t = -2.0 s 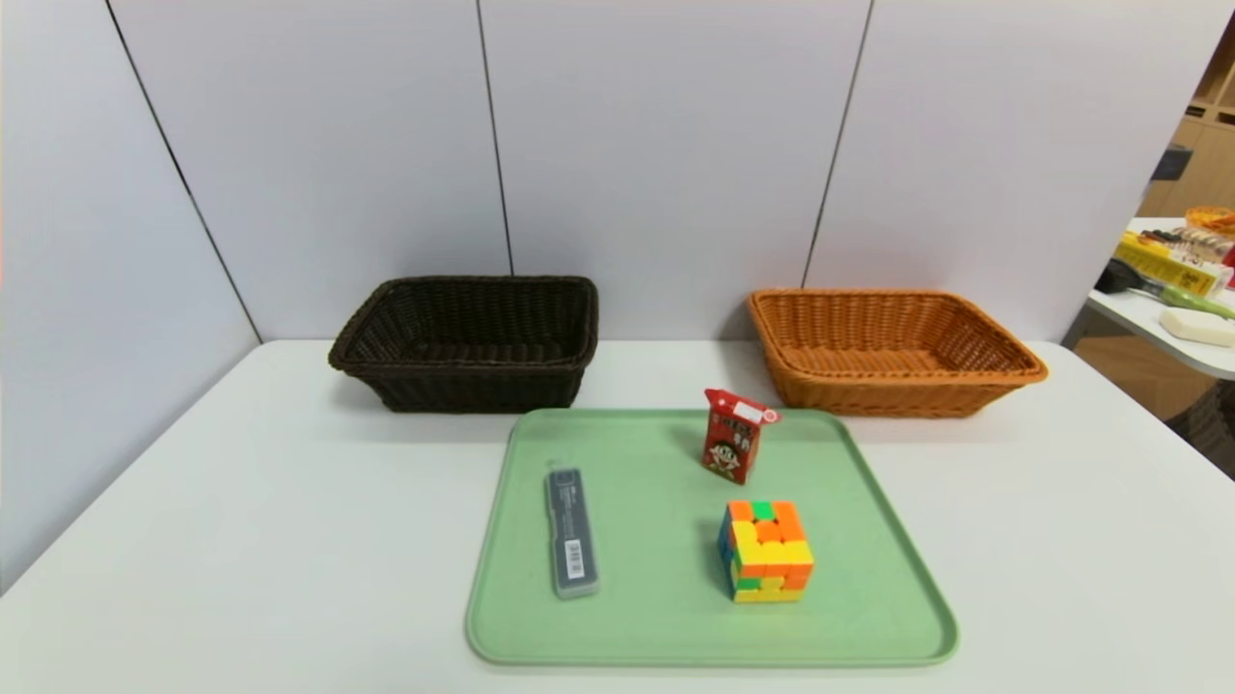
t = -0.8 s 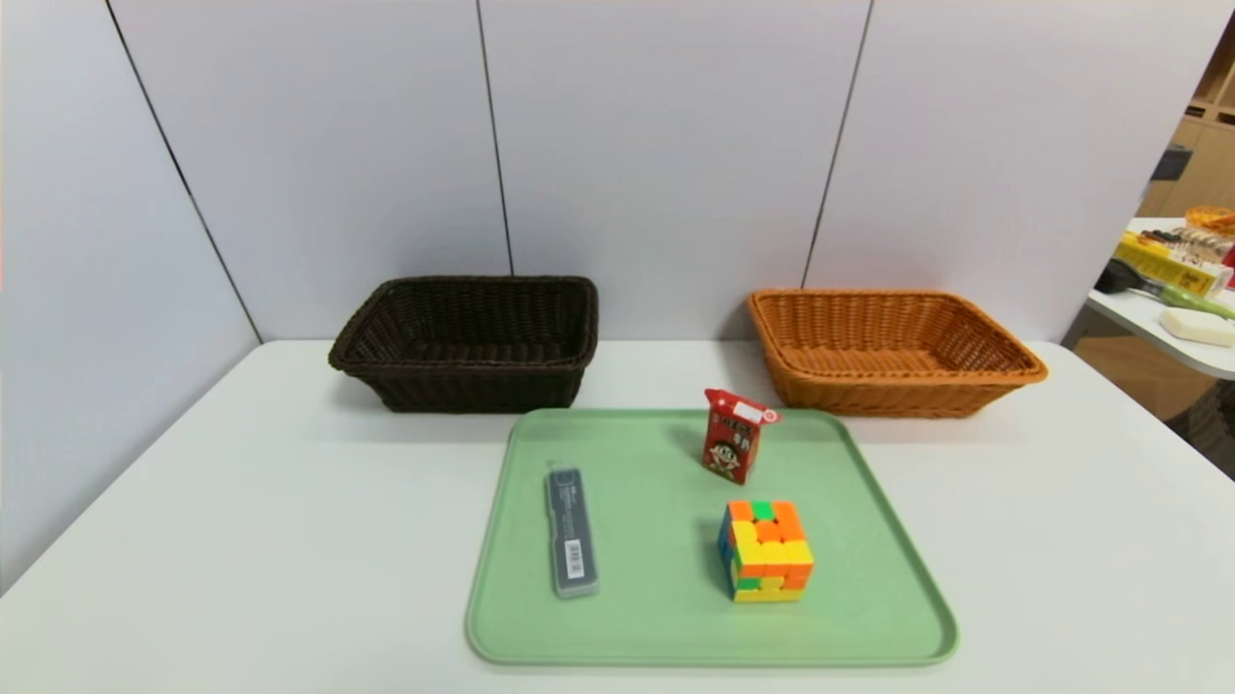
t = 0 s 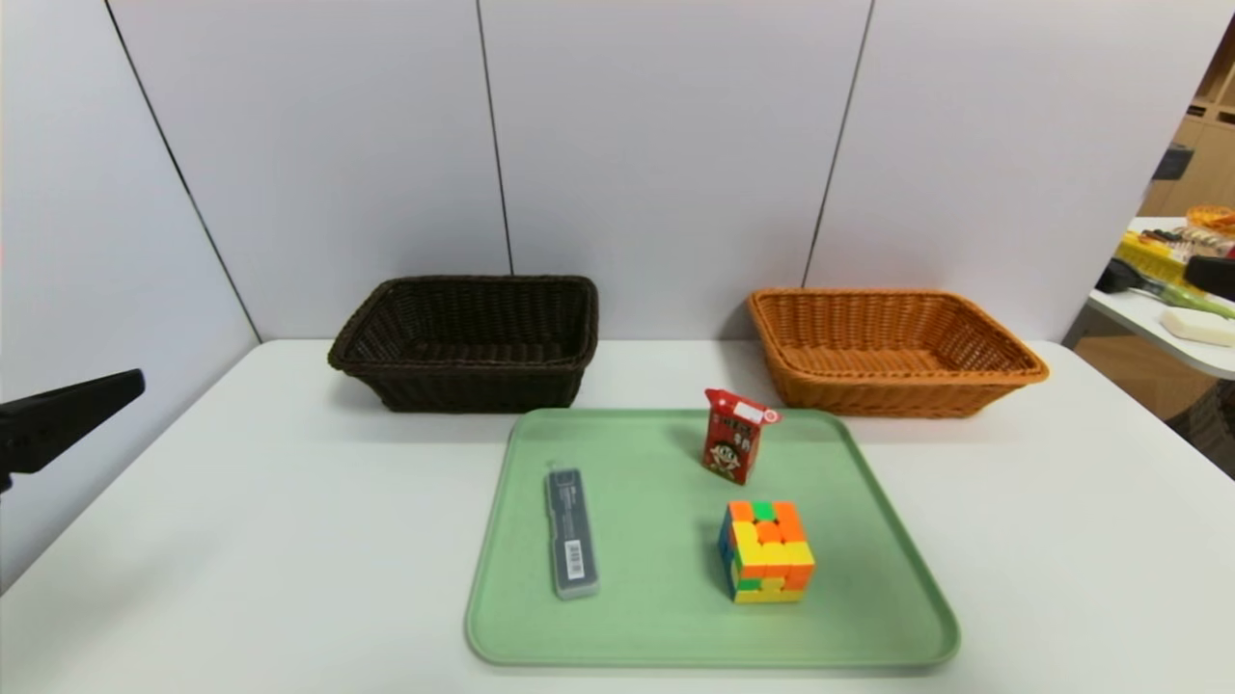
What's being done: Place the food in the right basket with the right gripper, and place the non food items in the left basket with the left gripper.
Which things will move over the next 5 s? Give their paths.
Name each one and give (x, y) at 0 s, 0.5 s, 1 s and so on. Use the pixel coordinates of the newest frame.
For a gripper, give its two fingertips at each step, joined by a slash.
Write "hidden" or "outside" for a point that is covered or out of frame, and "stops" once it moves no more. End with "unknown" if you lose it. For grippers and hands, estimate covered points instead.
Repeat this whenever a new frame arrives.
red milk carton: (735, 436) (735, 436) (735, 436) (735, 436) (735, 436) (735, 436) (737, 433) (740, 430) (785, 385) (850, 317) (916, 250)
robot's left gripper: (4, 369)/(146, 372) (165, 371)/(281, 376) (218, 388)/(327, 398) (227, 396)/(335, 406) (246, 405)/(351, 418) (249, 407)/(354, 421) (249, 409)/(354, 423) (255, 410)/(359, 424) (261, 413)/(364, 429) (266, 426)/(369, 444) (273, 411)/(376, 427)
robot's right gripper: (1160, 291)/outside (862, 366)/(932, 319) (756, 423)/(821, 377) (725, 437)/(788, 395) (713, 453)/(775, 413) (709, 463)/(769, 425) (724, 455)/(754, 437) (735, 451)/(746, 444) (729, 447)/(740, 439) (763, 324)/(776, 318) (899, 263)/(914, 259)

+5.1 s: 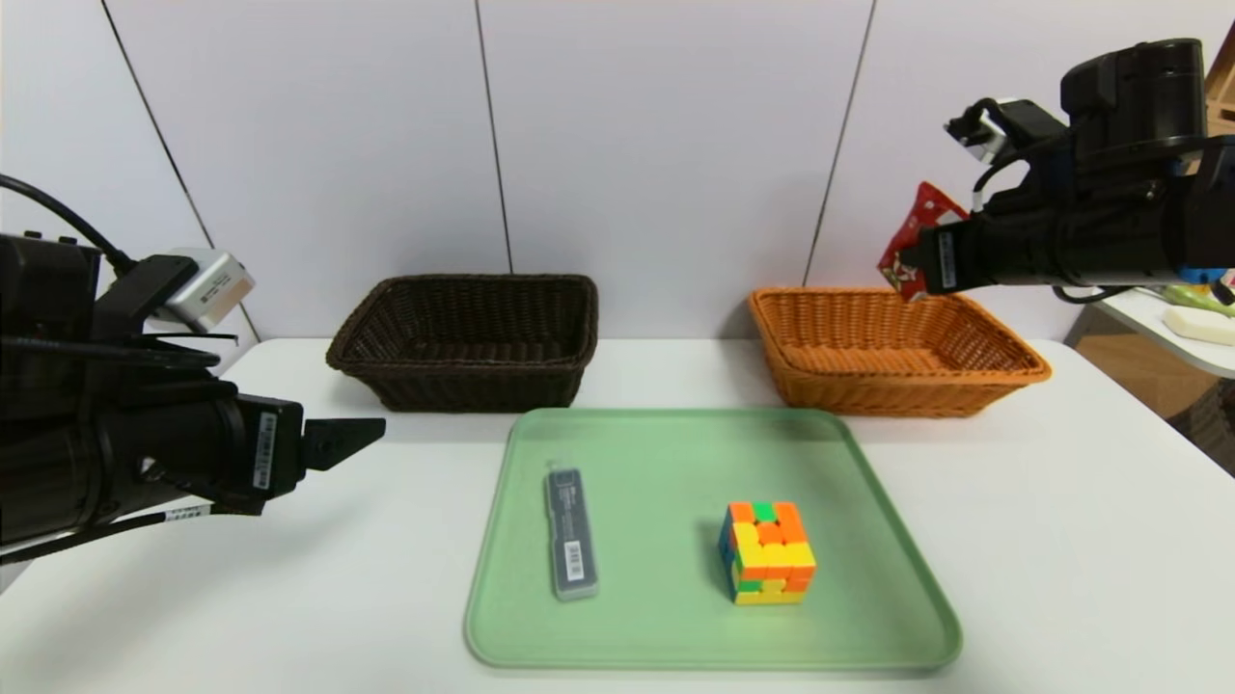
red milk carton: (924, 241) (945, 256) (917, 294) (891, 326) (883, 337) stops
robot's left gripper: (274, 404)/(378, 420) (302, 375)/(406, 389) (319, 379)/(420, 394) (321, 383)/(422, 399) (318, 375)/(420, 390) (305, 365)/(412, 383) (314, 374)/(421, 396) (357, 378)/(465, 410) (447, 409)/(558, 431) (497, 467)/(607, 473) (522, 501)/(625, 495)
robot's right gripper: (912, 266)/(927, 263) (939, 280)/(954, 276) (910, 308)/(923, 305) (879, 345)/(906, 339) (862, 334)/(919, 322) (907, 261)/(997, 237) (1084, 350)/(1207, 309) (1139, 413)/outside (1184, 479)/outside (1211, 515)/outside (1206, 522)/outside

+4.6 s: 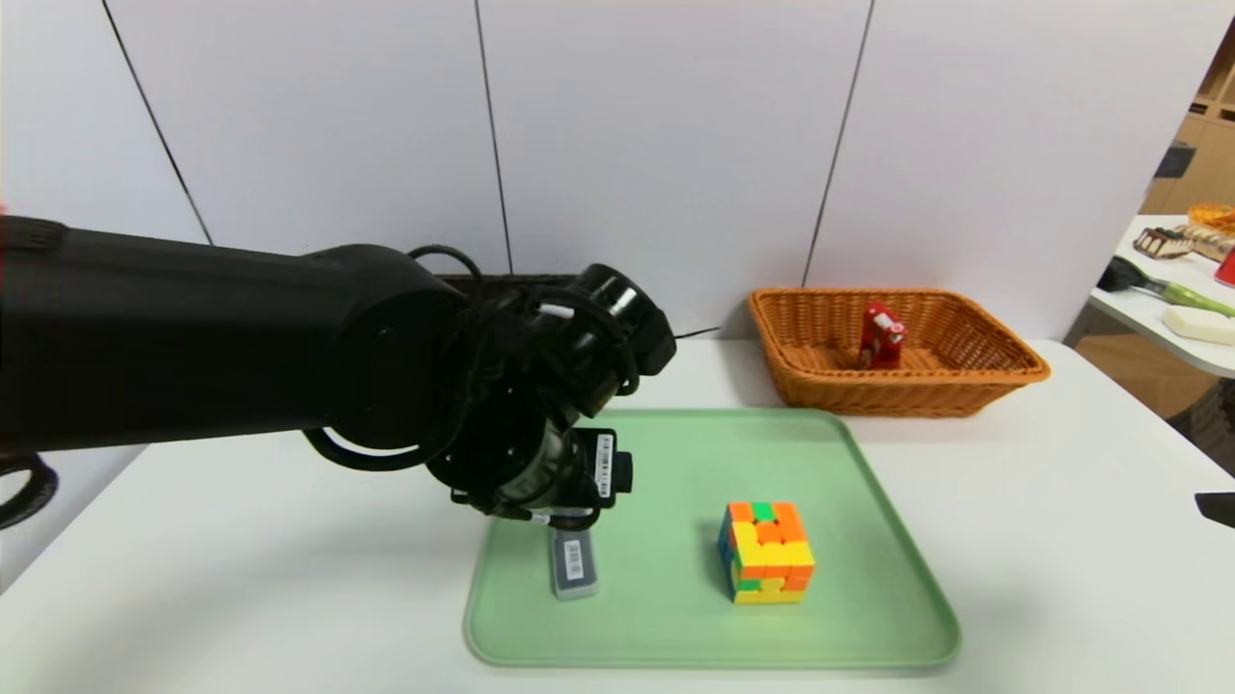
grey plastic case: (571, 530) (571, 530) (571, 530) (570, 530) (568, 530) (566, 530) (563, 532) (562, 543) (565, 542) (609, 540) (659, 495)
robot's left gripper: (503, 475)/(611, 479) (526, 505)/(628, 497) (521, 522)/(620, 513) (526, 520)/(621, 511) (523, 531)/(601, 527) (538, 534)/(581, 533) (535, 539)/(578, 538) (545, 535)/(580, 535) (550, 533)/(586, 533) (589, 542)/(626, 546) (647, 487)/(686, 492)
robot's right gripper: (1210, 515)/outside (1207, 523)/outside (1206, 523)/outside (1206, 520)/outside (1201, 520)/outside (1201, 519)/outside (1202, 517)/outside (1198, 523)/outside (1196, 525)/outside (1195, 528)/outside (1197, 548)/outside

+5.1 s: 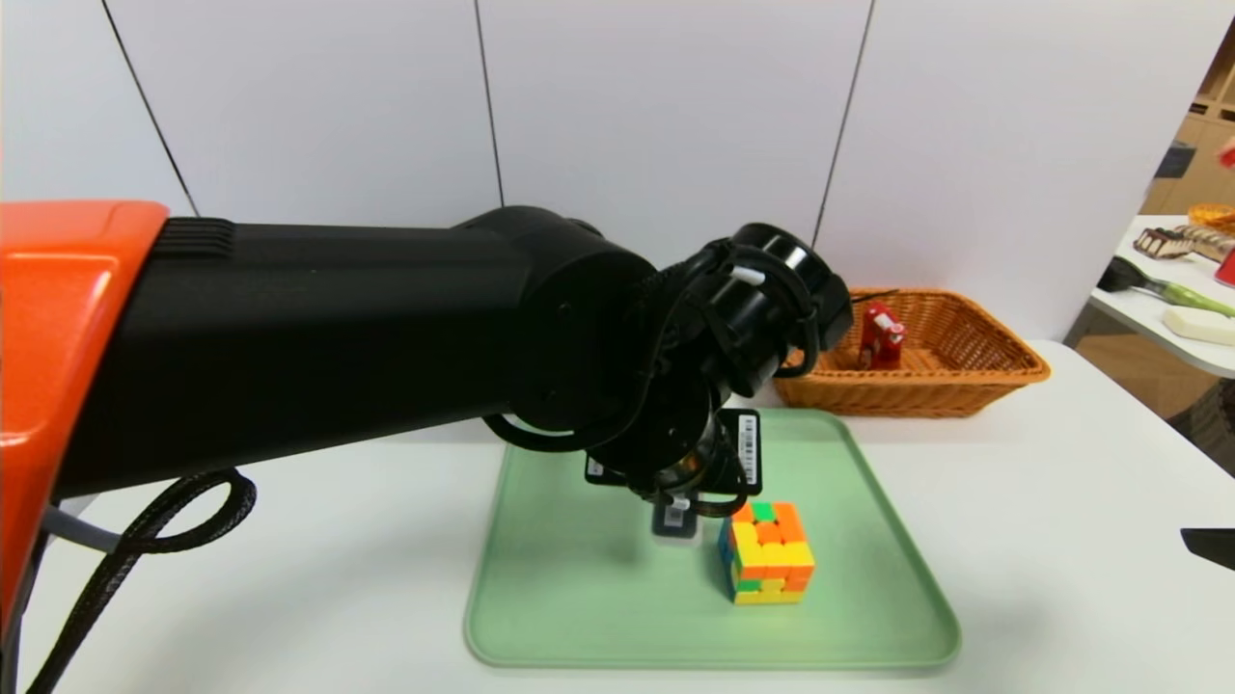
grey plastic case: (673, 472) (620, 370) (501, 300) (455, 298) (436, 313) (439, 326) (469, 352) (469, 351) (469, 351) hidden hidden
robot's left gripper: (665, 461)/(705, 464) (635, 368)/(674, 366) (485, 278)/(518, 273) (445, 278)/(475, 273) (422, 299)/(450, 295) (418, 305)/(453, 301) (402, 304)/(466, 296) (435, 285)/(519, 281) (528, 289)/(635, 299) (608, 367)/(730, 384) (663, 438)/(789, 451)
robot's right gripper: (1197, 550)/outside (1182, 538)/outside (1160, 495)/outside (1173, 492)/outside (1182, 495)/outside (1181, 504)/outside stops

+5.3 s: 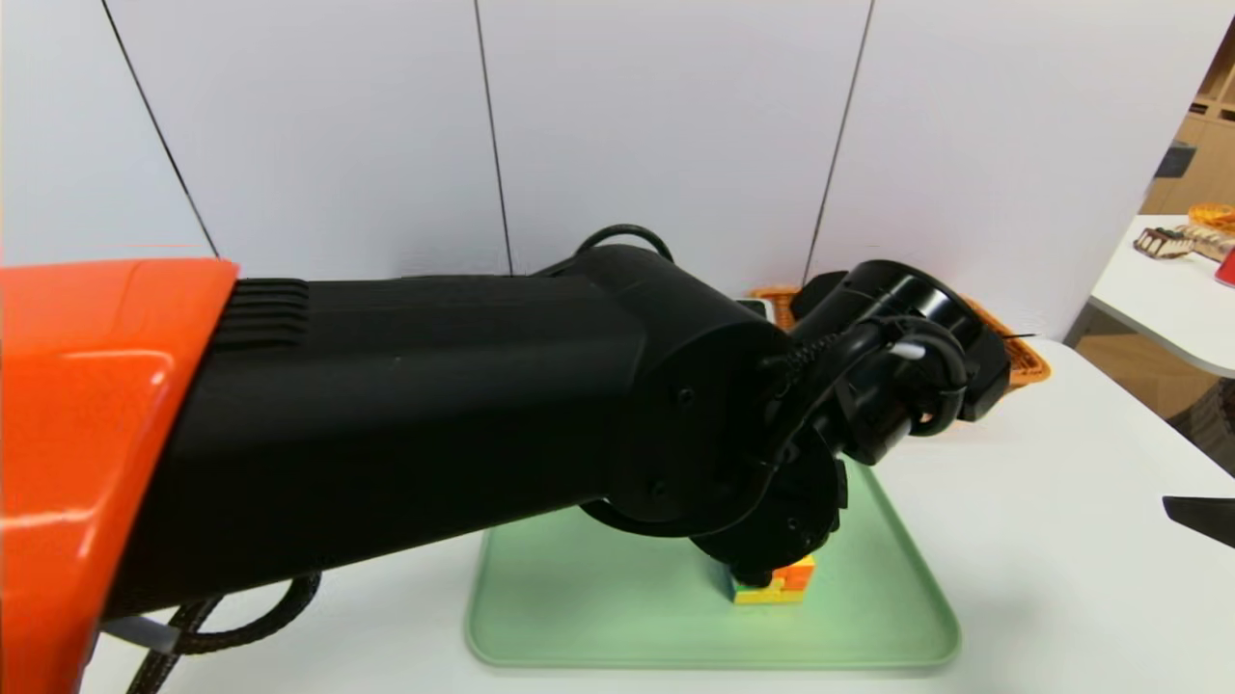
Rubik's cube: (766, 551) hidden hidden hidden hidden hidden hidden hidden (577, 280) (506, 276) (449, 279)
robot's left gripper: (673, 464)/(798, 474) (693, 505)/(812, 517) (693, 519)/(808, 539) (678, 518)/(785, 547) (679, 514)/(786, 543) (698, 522)/(766, 540) (696, 531)/(755, 547) (684, 461)/(750, 475) (576, 291)/(641, 287) (439, 236)/(491, 232) (426, 272)/(474, 269)
robot's right gripper: (1176, 518)/outside (1192, 533)/outside (1194, 538)/outside (1193, 538)/outside (1192, 539)/outside (1191, 539)/outside (1191, 539)/outside (1188, 545)/outside (1187, 545)/outside (1190, 541)/outside (1192, 536)/outside

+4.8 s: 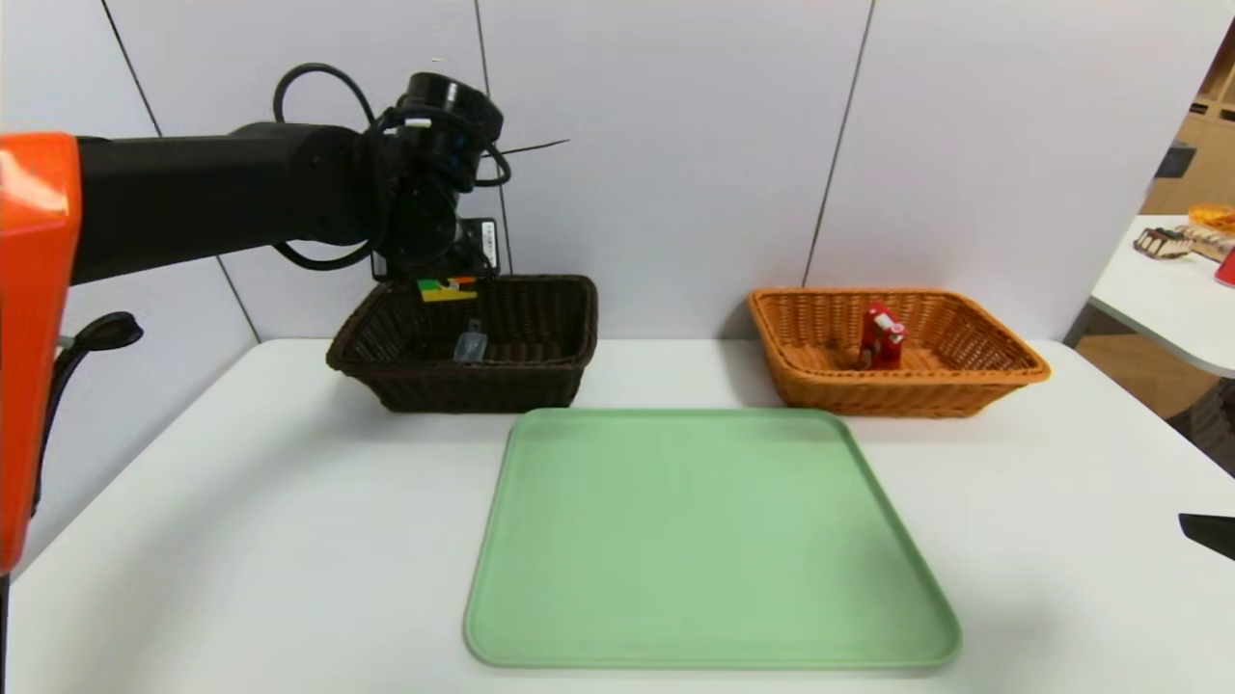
Rubik's cube: (448, 274) (451, 286) (428, 334) (421, 347) stops
robot's left gripper: (423, 264)/(471, 261) (427, 275)/(474, 273) (414, 277)/(485, 273) (407, 282)/(489, 279) (347, 284)/(451, 278) (179, 274)/(320, 250) outside/(126, 267) outside outside outside outside
robot's right gripper: (1191, 535)/outside (1192, 538)/outside (1192, 538)/outside (1190, 539)/outside (1205, 515)/outside outside outside outside outside outside outside

